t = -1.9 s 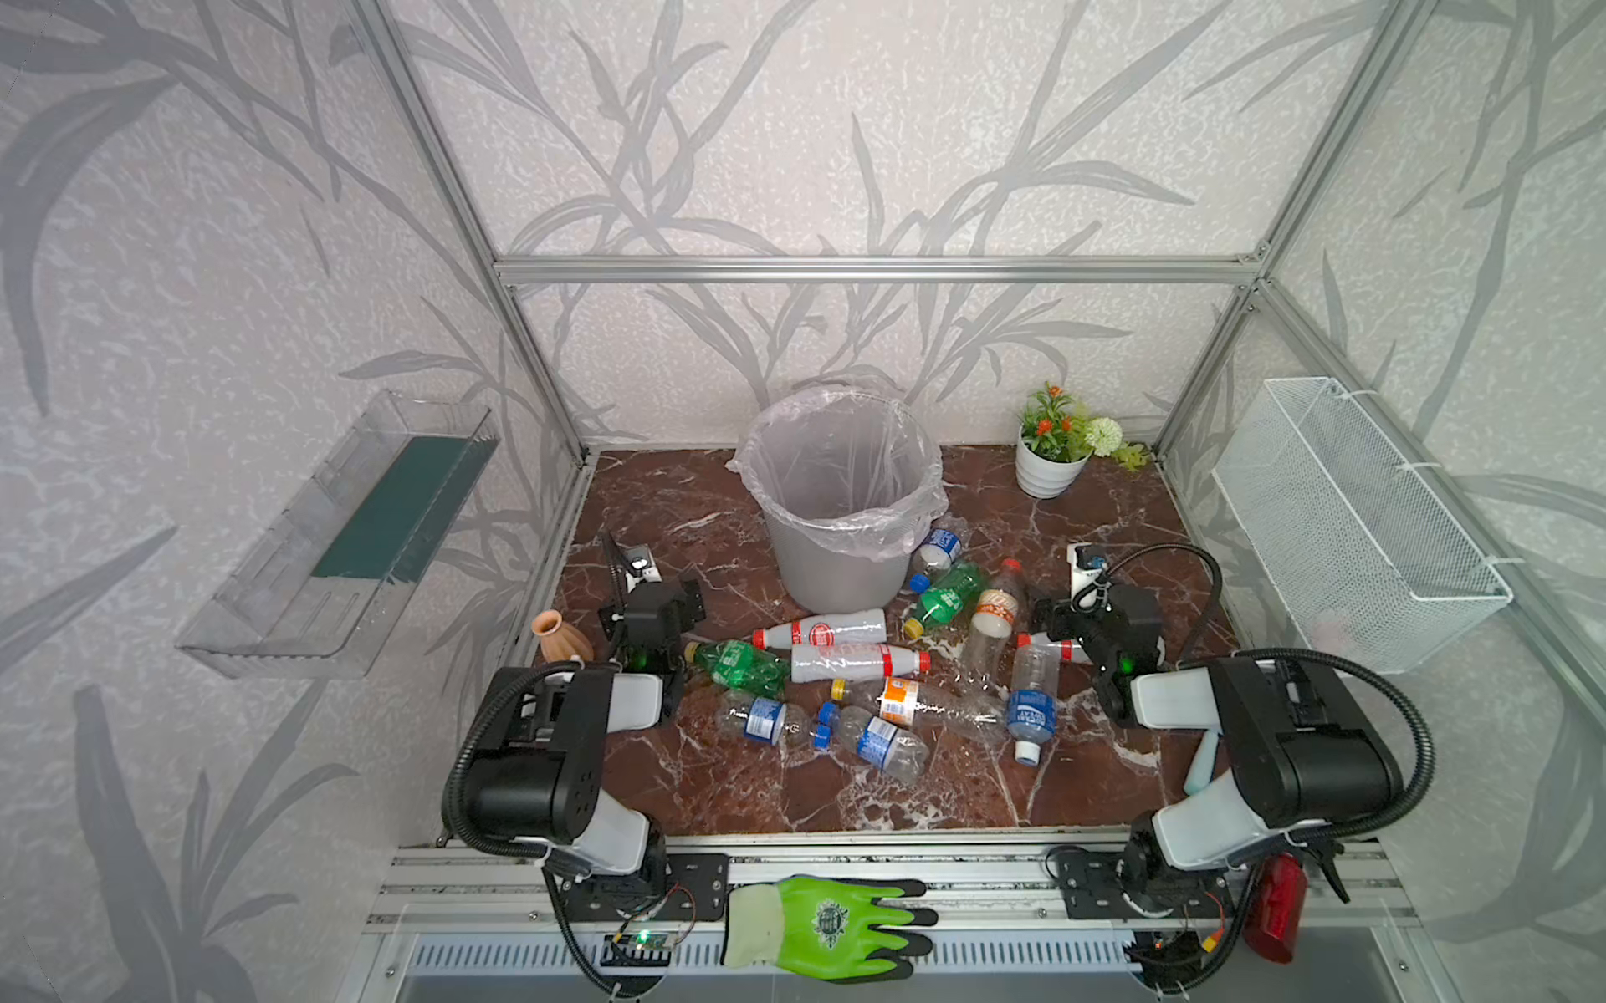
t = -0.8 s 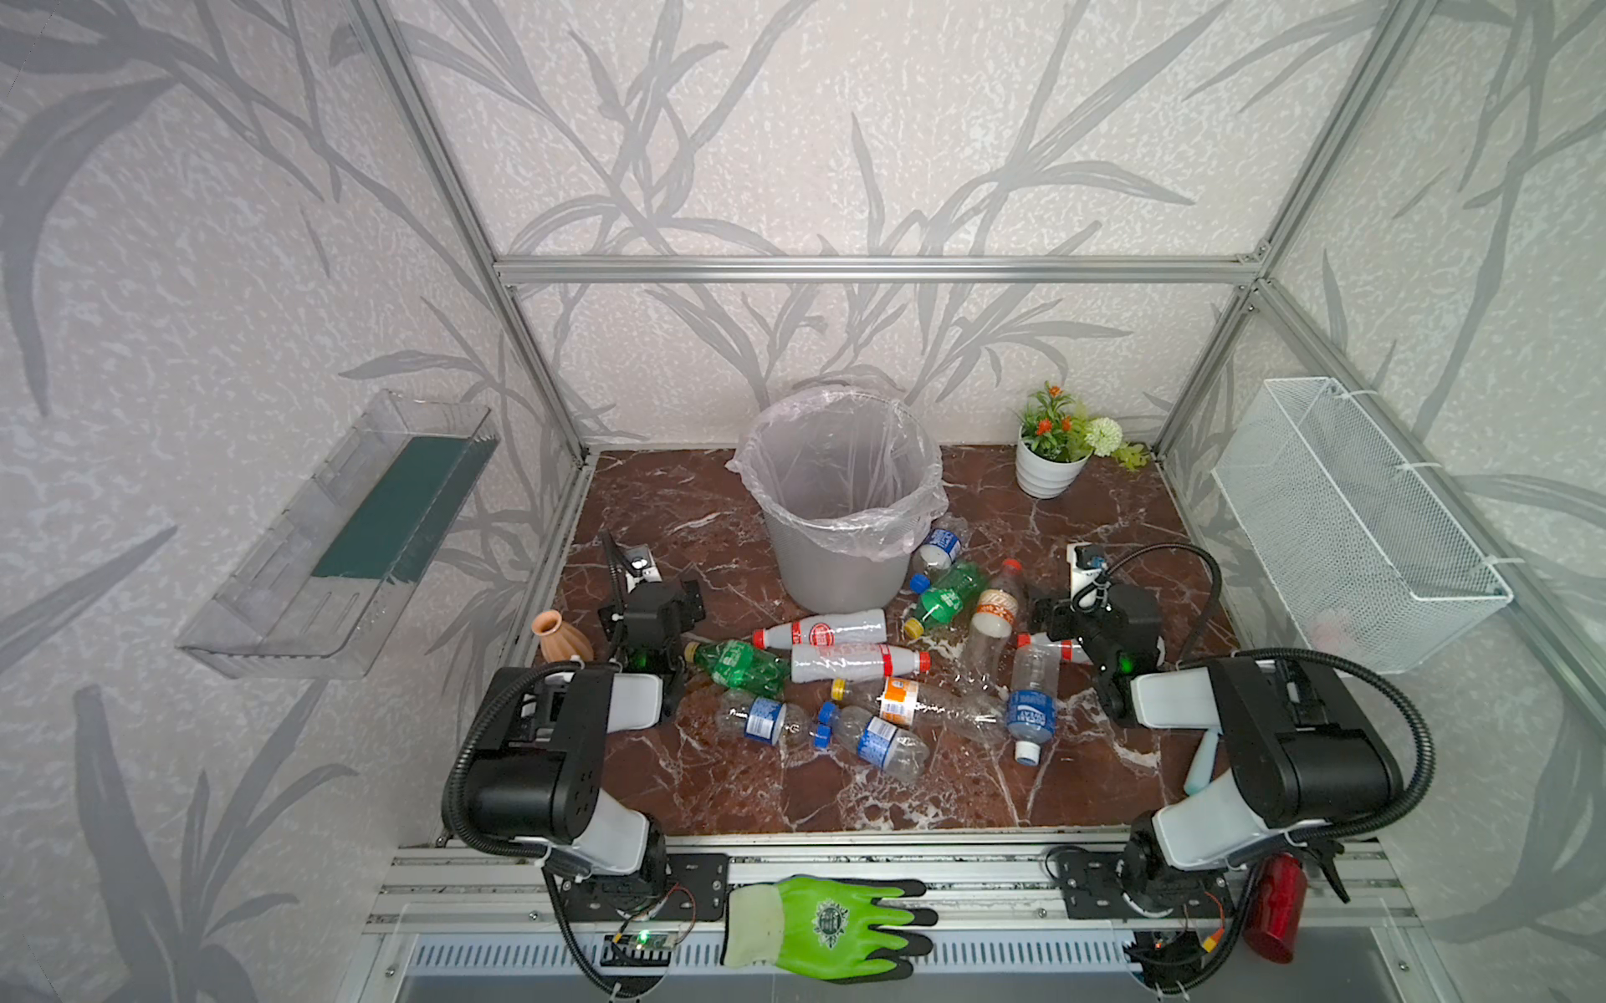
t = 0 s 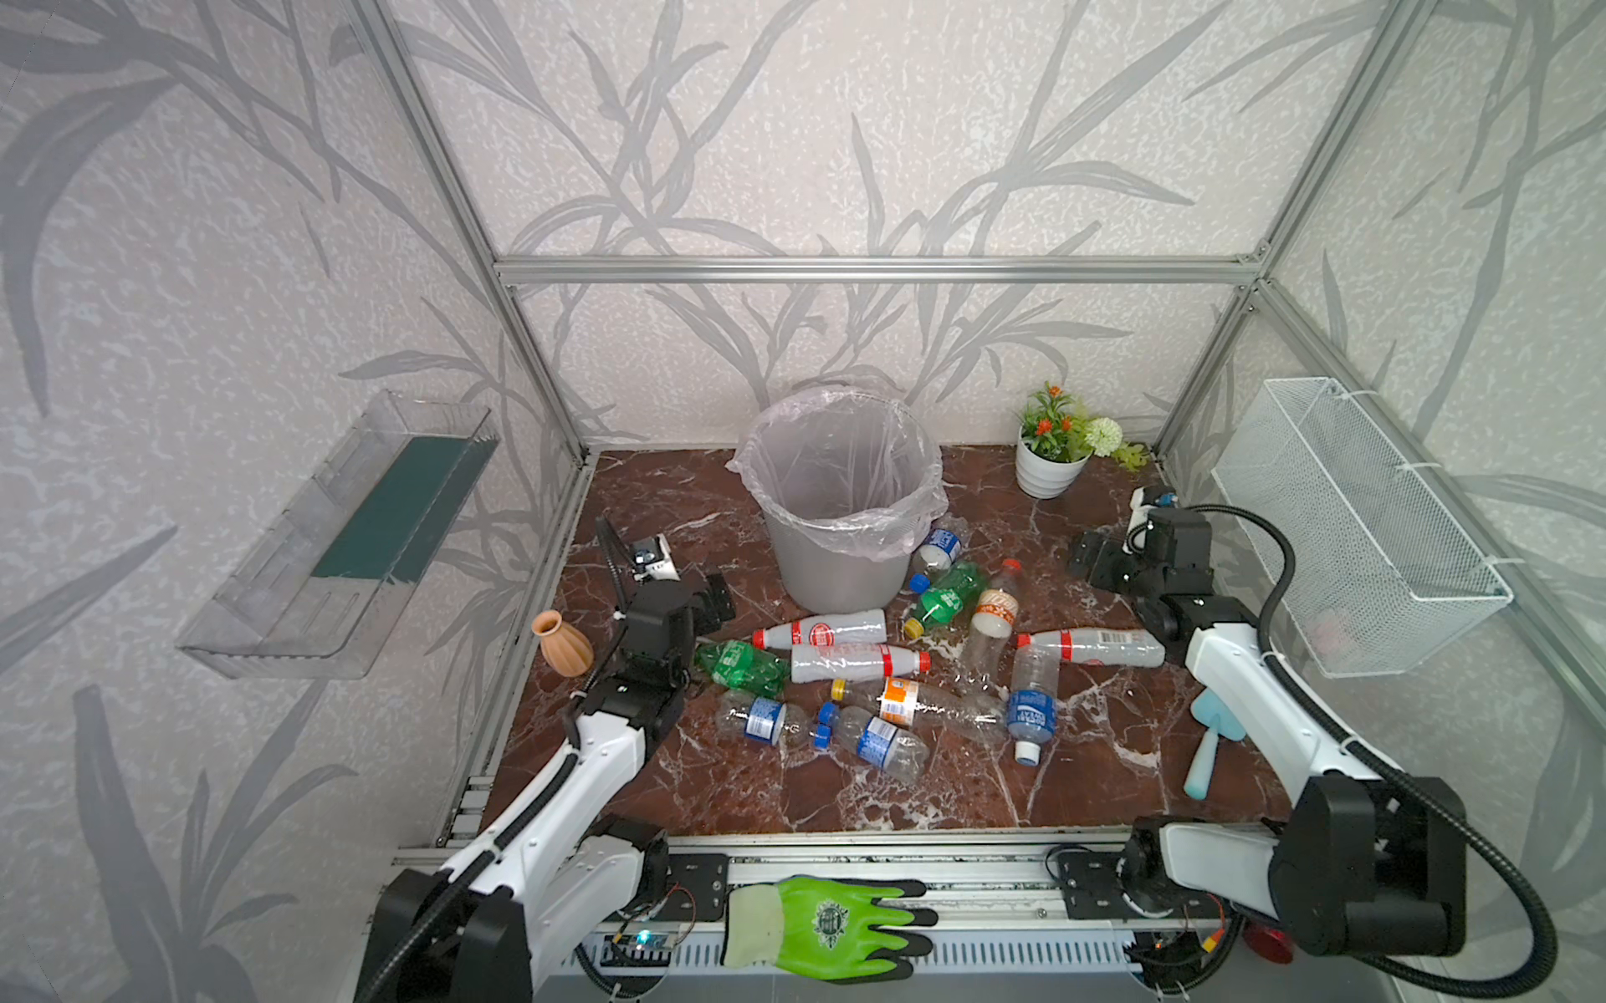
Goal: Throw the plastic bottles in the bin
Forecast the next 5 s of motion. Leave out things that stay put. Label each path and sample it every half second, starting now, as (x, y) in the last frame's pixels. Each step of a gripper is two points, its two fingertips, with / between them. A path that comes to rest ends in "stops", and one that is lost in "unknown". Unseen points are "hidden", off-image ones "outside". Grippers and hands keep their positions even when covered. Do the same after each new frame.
white bottle with red cap: (1092, 647) (1092, 647) (1092, 647) (1096, 649) (1099, 638) (1129, 566) (1060, 430) (898, 457) hidden hidden hidden
left gripper: (627, 592)/(718, 574) (629, 617)/(720, 601) (636, 624)/(726, 609) (637, 624)/(728, 609) (637, 624)/(728, 609) (628, 632)/(720, 615) (619, 640)/(714, 621) (616, 645)/(711, 625) (637, 656)/(731, 637) (663, 666)/(761, 651) (665, 664)/(770, 652)
right gripper: (1077, 537)/(1094, 567) (1102, 595)/(1105, 634) (1099, 621)/(1105, 663) (1097, 622)/(1108, 671) (1093, 616)/(1115, 659) (1114, 556)/(1141, 587) (1050, 411)/(1070, 459) (952, 382)/(968, 434) (970, 479)/(990, 524) (1029, 594)/(1051, 635) (1032, 664)/(1072, 684)

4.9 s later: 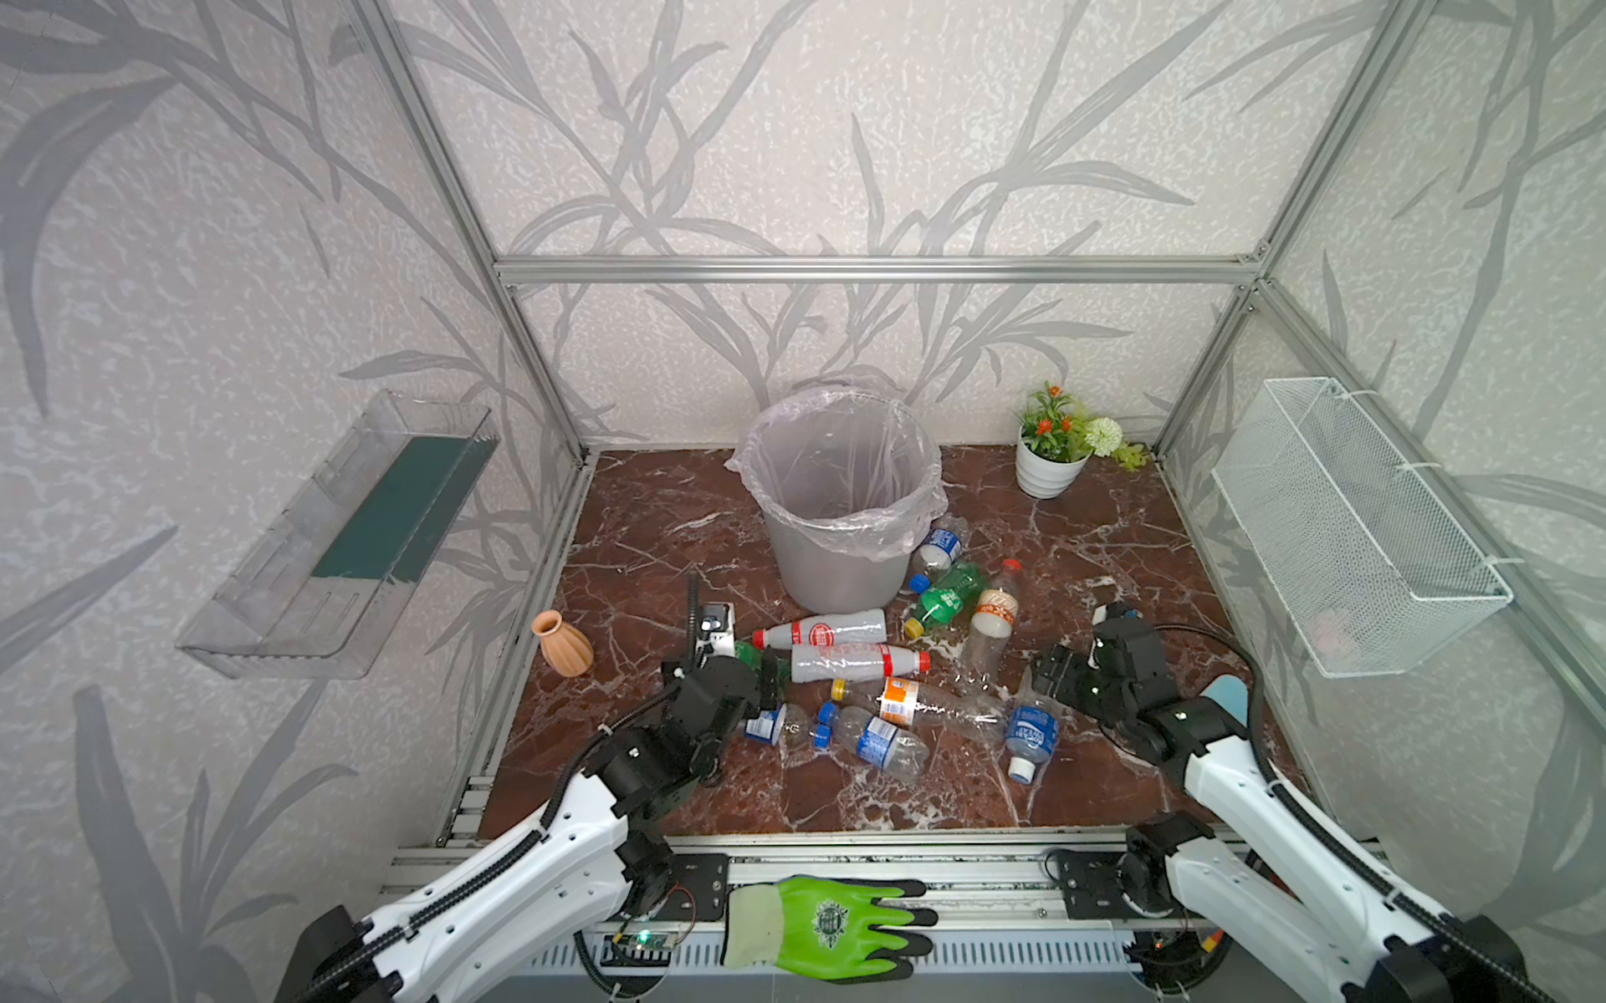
blue-label bottle with white cap: (1034, 717) (1041, 717) (1050, 645) (964, 507) (811, 494) hidden hidden hidden hidden hidden hidden
cream-label bottle with red cap: (991, 622) (991, 622) (991, 622) (991, 622) (991, 622) (991, 622) (991, 622) (997, 624) (1004, 616) (1013, 483) (916, 356)
right gripper: (1031, 662)/(1072, 682) (1033, 673)/(1076, 691) (1042, 604)/(1083, 631) (982, 438)/(1009, 480) (902, 414)/(923, 454) (992, 513)/(1019, 550) (989, 592)/(1019, 623) (984, 608)/(1021, 633) (987, 605)/(1024, 626) (996, 467)/(1033, 501) (899, 349)/(931, 396)

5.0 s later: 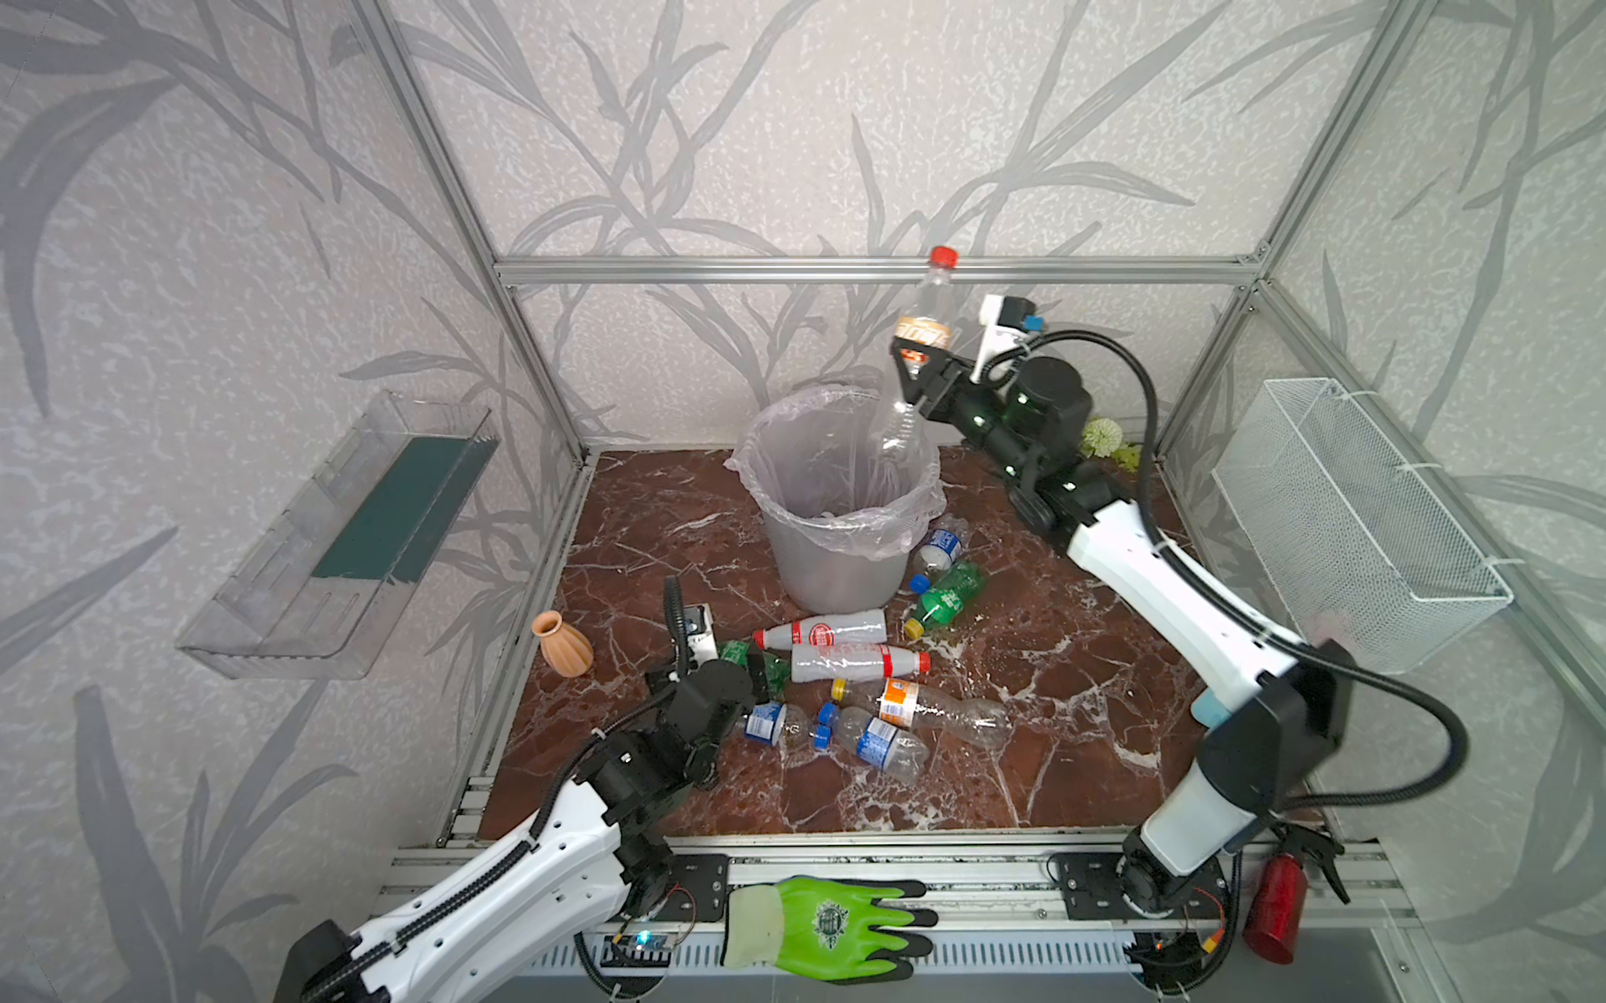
wide clear bottle with blue cap: (876, 742) (874, 744) (873, 745) (873, 745) (873, 745) (873, 745) hidden hidden hidden (818, 642) (849, 478)
green bottle with yellow cap: (946, 599) (961, 611) (973, 622) stops
Pepsi bottle with blue cap: (939, 552) (963, 560) (984, 566) stops
left gripper: (647, 672)/(755, 652) (647, 672)/(755, 652) (664, 672)/(767, 660) (787, 680)/(847, 720) (859, 719)/(881, 776) (881, 729)/(883, 795) (881, 732)/(874, 800) (881, 736)/(873, 797) (874, 715)/(871, 774) (810, 614)/(846, 664) (824, 456)/(885, 472)
right gripper: (896, 344)/(928, 391) (937, 428)/(969, 468) (983, 513)/(1012, 547) (1044, 591)/(1069, 630) (1054, 596)/(1081, 634) (1055, 594)/(1082, 634) (1058, 596)/(1085, 636) stops

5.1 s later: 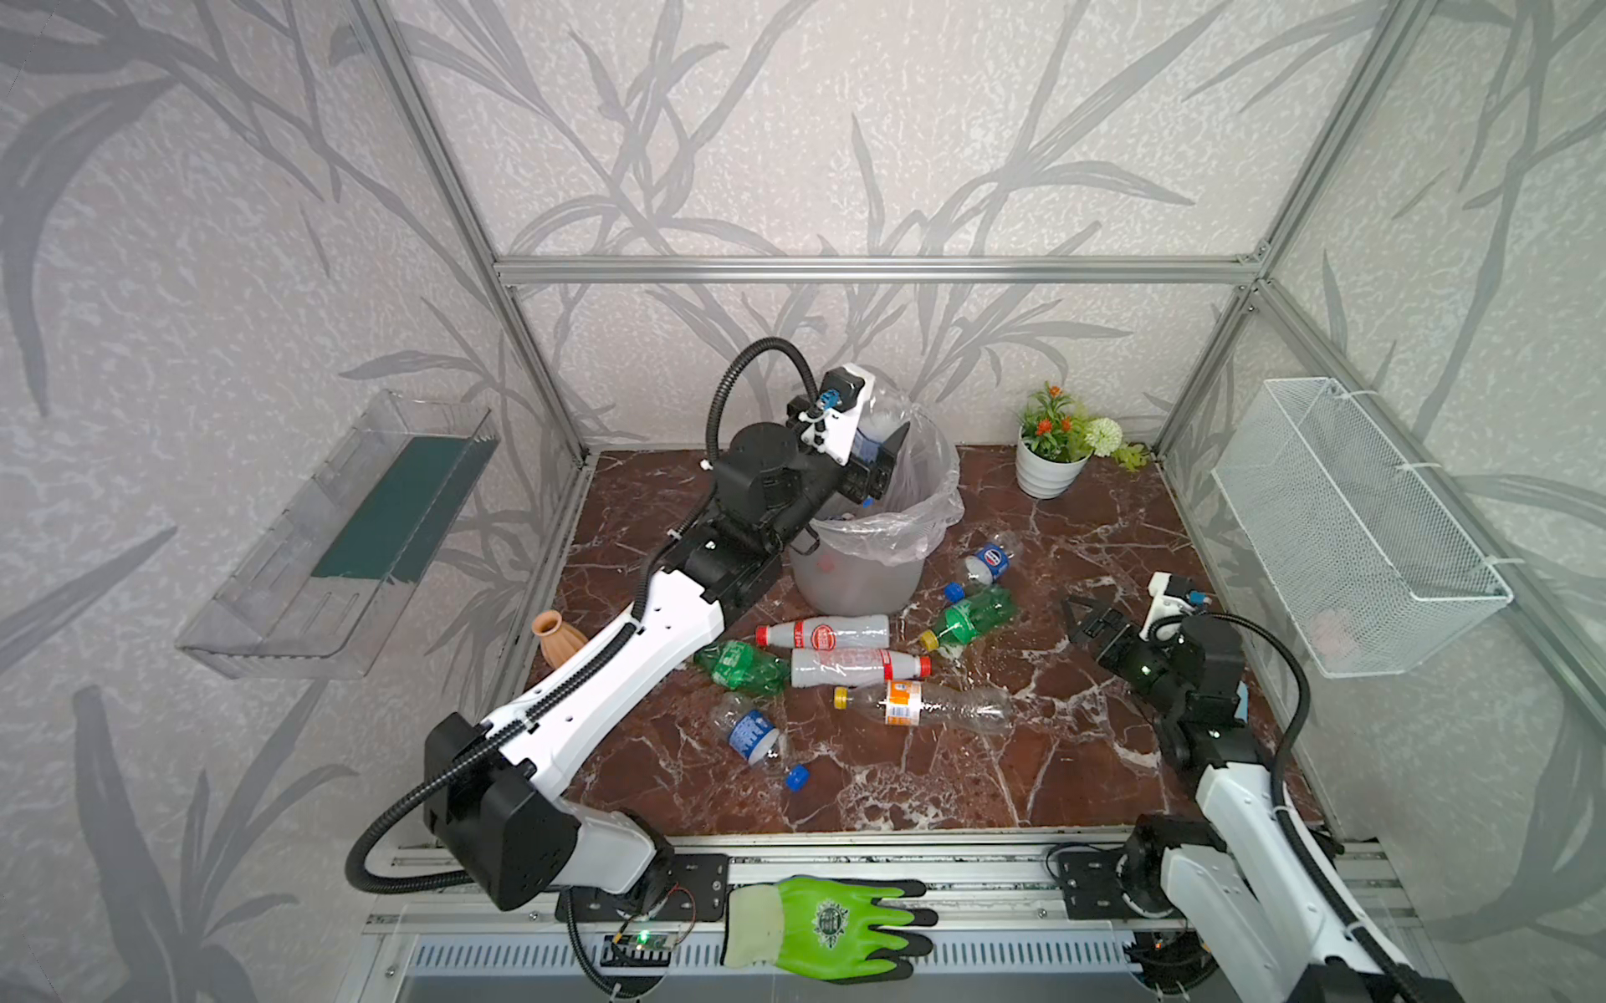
small clear bottle with blue cap: (758, 740) (760, 737) (760, 737) (760, 737) (759, 743) (758, 750) (758, 755) (720, 667) (818, 477) hidden hidden
left gripper: (846, 419)/(906, 426) (793, 451)/(851, 451) (755, 588)/(807, 578) (718, 725)/(763, 705) (724, 737)/(770, 717) (730, 750)/(778, 730) (733, 752)/(778, 735) (688, 637)/(730, 619) (796, 432)/(847, 423) (800, 429)/(859, 424) (757, 529)/(822, 518)

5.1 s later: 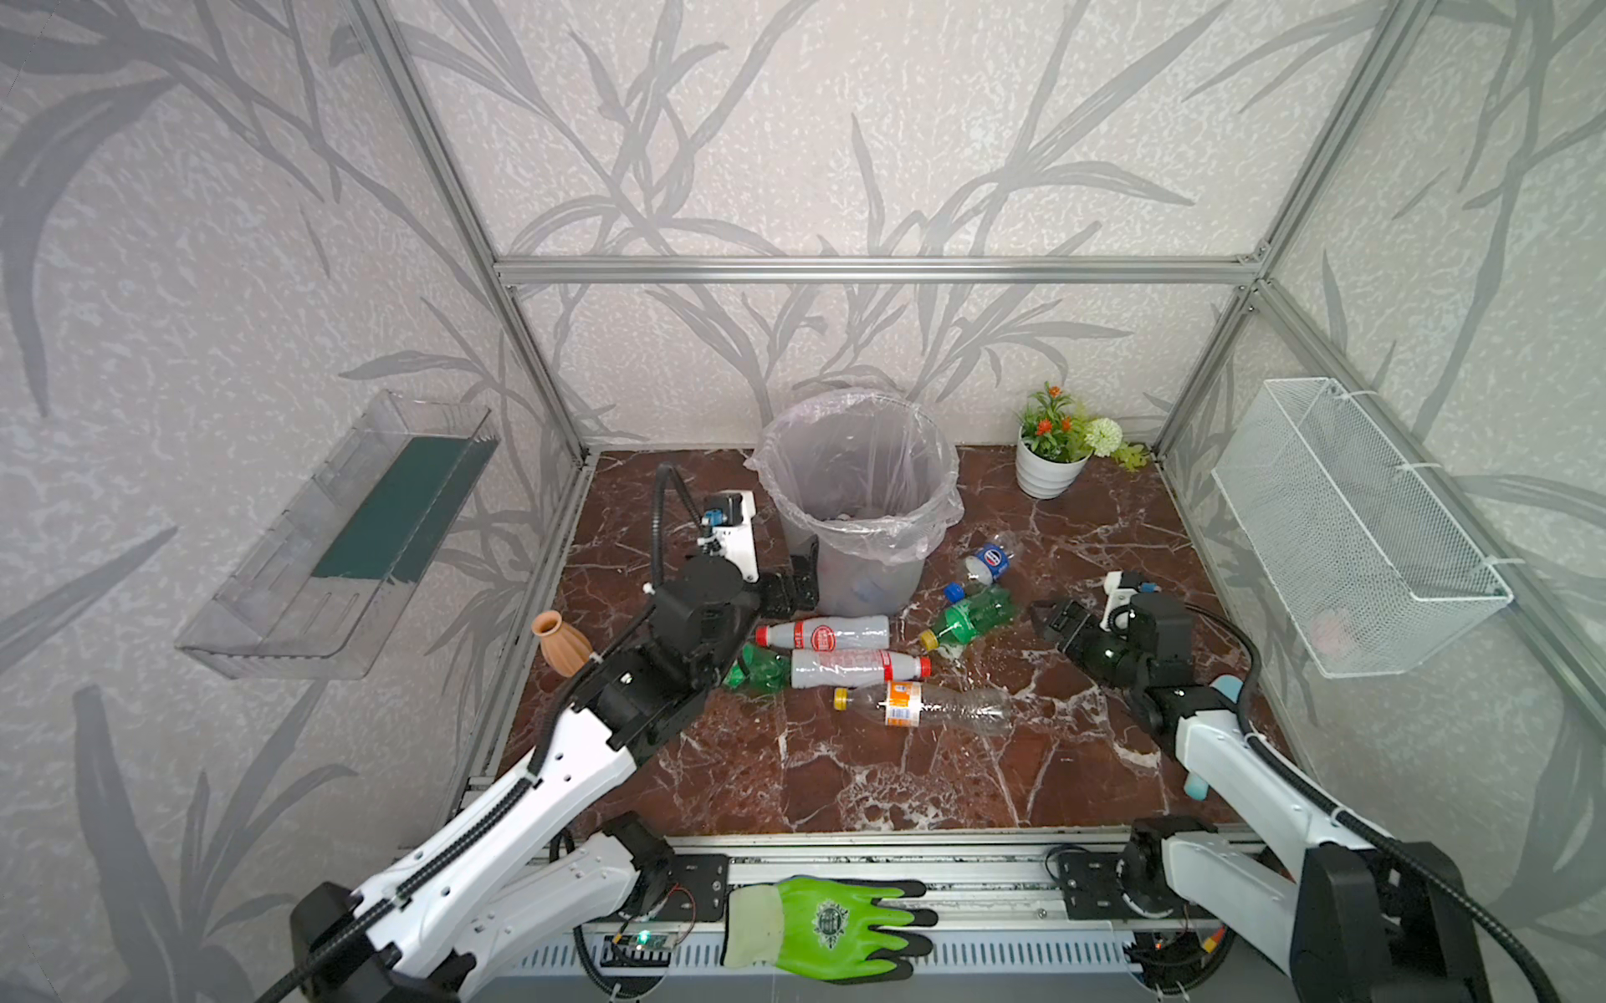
green bottle with yellow cap: (971, 619) (971, 619) (974, 621) (989, 625) (1015, 627) (1046, 499) (858, 440) (830, 499) (823, 514) stops
left gripper: (748, 552)/(813, 539) (698, 610)/(769, 598) (684, 628)/(757, 615) (678, 633)/(751, 620) (668, 641)/(739, 626) (684, 660)/(742, 645) (713, 666)/(763, 650) (724, 671)/(775, 651) (731, 672)/(783, 654) (724, 672)/(777, 653) (719, 672)/(770, 652)
right gripper: (1031, 607)/(1059, 644) (1000, 594)/(1017, 634) (977, 594)/(1002, 630) (985, 600)/(1015, 633) (1012, 602)/(1042, 634) (1054, 502)/(1086, 513) (890, 392)/(918, 433) (964, 482)/(990, 515) (962, 586)/(983, 623) (921, 661)/(934, 708) (903, 689)/(908, 737)

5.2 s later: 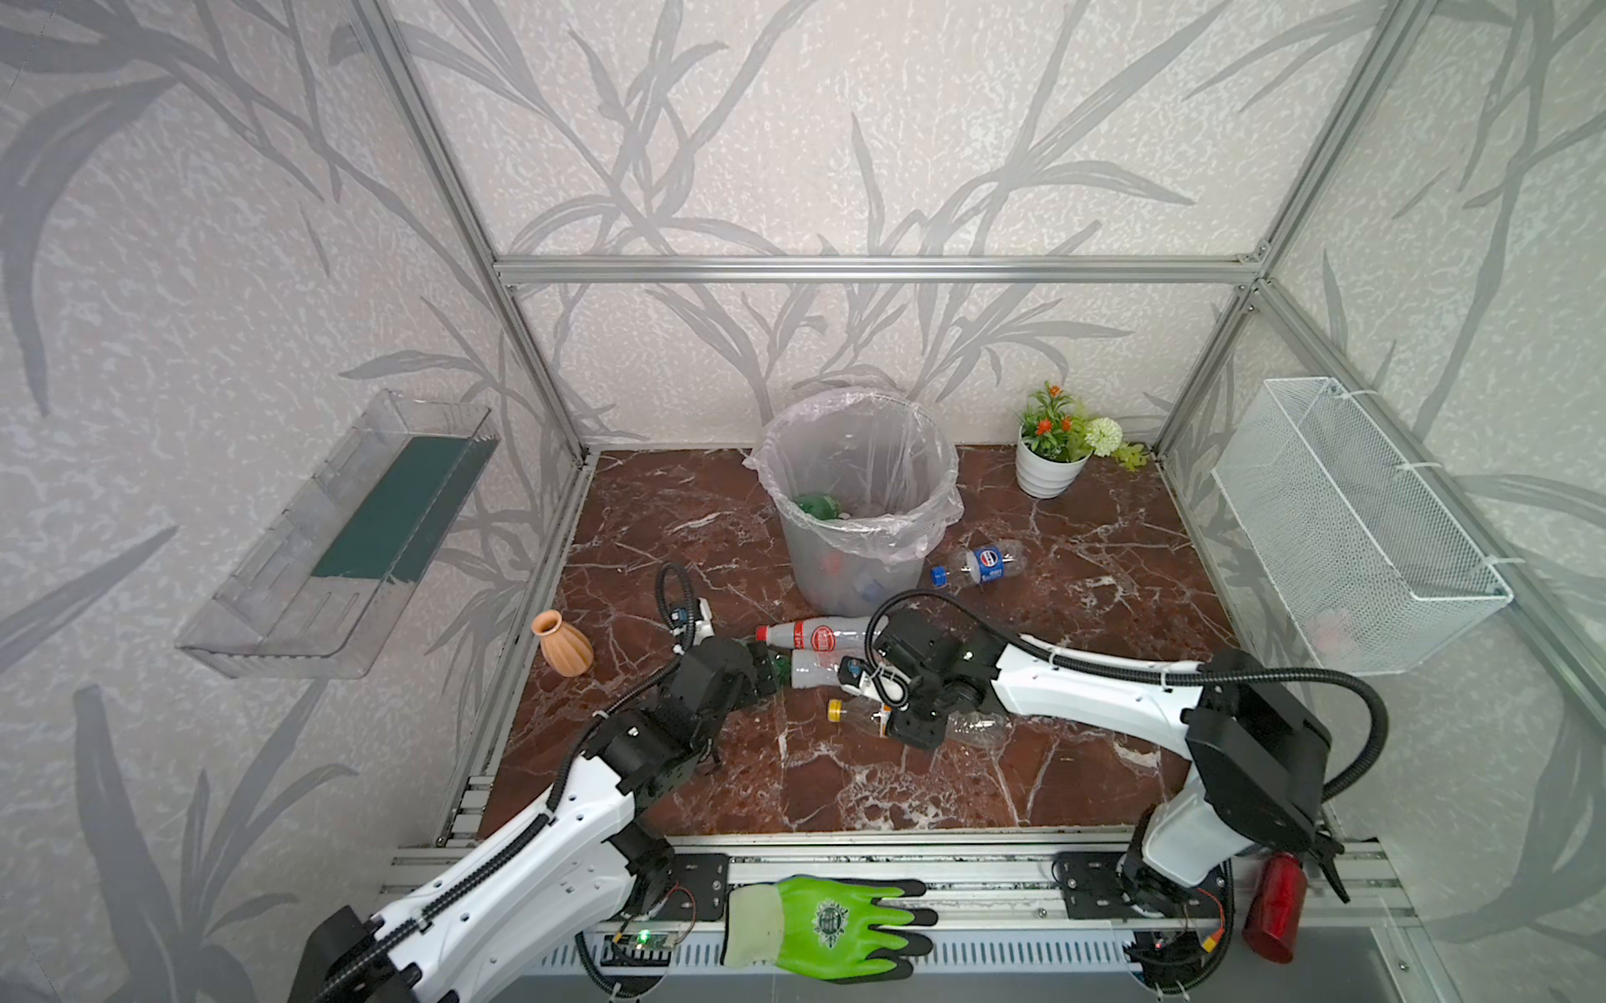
orange-label bottle with yellow cap: (921, 715) (911, 722) (918, 719) (969, 637) (974, 490) (863, 451) (846, 501) stops
left gripper: (718, 672)/(768, 652) (713, 672)/(765, 652) (704, 671)/(757, 651) (697, 670)/(749, 649) (696, 670)/(749, 650) (701, 672)/(756, 655) (735, 675)/(793, 670) (815, 669)/(856, 705) (862, 661)/(876, 717) (874, 655)/(877, 712) (876, 652)/(878, 710)
right gripper: (901, 692)/(903, 740) (896, 700)/(893, 745) (907, 696)/(902, 739) (956, 626)/(973, 662) (946, 484)/(996, 514) (884, 413)/(924, 457) (957, 479)/(980, 536) (1002, 569)/(1017, 617) (1027, 599)/(1036, 649) stops

